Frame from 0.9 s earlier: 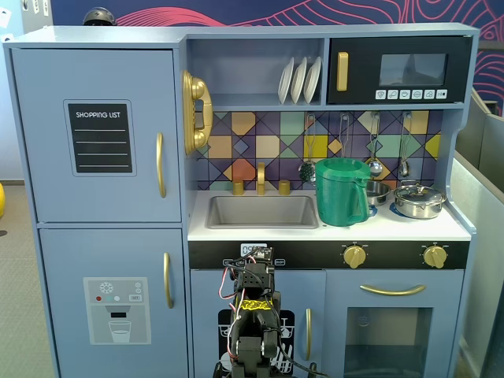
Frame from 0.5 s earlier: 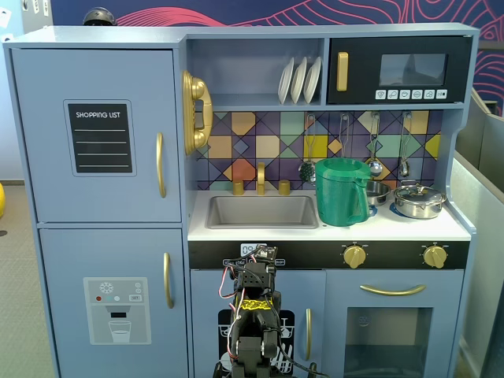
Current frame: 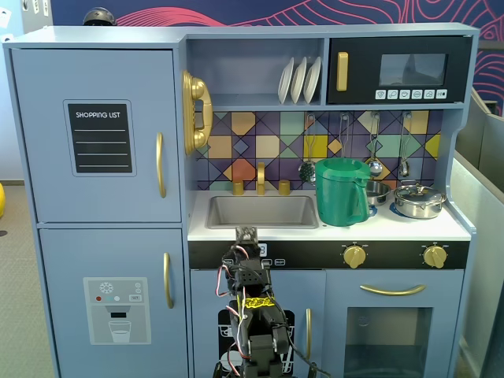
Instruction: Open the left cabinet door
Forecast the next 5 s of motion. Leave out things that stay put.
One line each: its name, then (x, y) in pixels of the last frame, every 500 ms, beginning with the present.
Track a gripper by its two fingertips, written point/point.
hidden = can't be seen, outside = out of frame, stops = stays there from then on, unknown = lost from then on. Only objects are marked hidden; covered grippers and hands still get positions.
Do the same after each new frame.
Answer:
blue door with shopping list: (101, 138) (101, 138) (101, 138) (101, 138) (101, 138) (101, 138) (97, 142) (96, 142) (95, 143) (94, 143) (85, 148)
gripper: (251, 292)/(250, 292) (219, 236)/(218, 236) (178, 185)/(170, 188) (165, 170)/(158, 174) (168, 174)/(156, 179) (162, 183)/(150, 187) (131, 186)/(121, 194) (133, 194)/(124, 203) (181, 189)/(171, 194) (199, 194)/(192, 197) (149, 194)/(143, 199)

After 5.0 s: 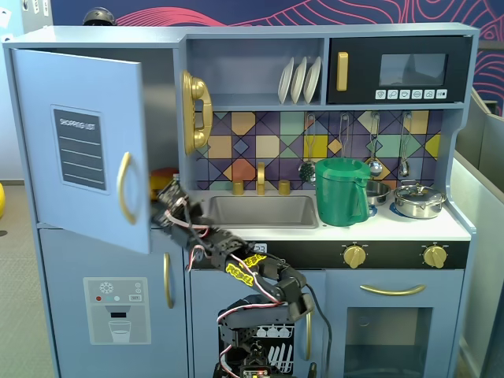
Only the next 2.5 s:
blue door with shopping list: (85, 148) (62, 155) (53, 158) stops
gripper: (149, 194)/(143, 199) (102, 216)/(97, 225) (176, 206)/(171, 210) (258, 287)/(253, 287) (263, 334)/(256, 333) (261, 333)/(261, 333)

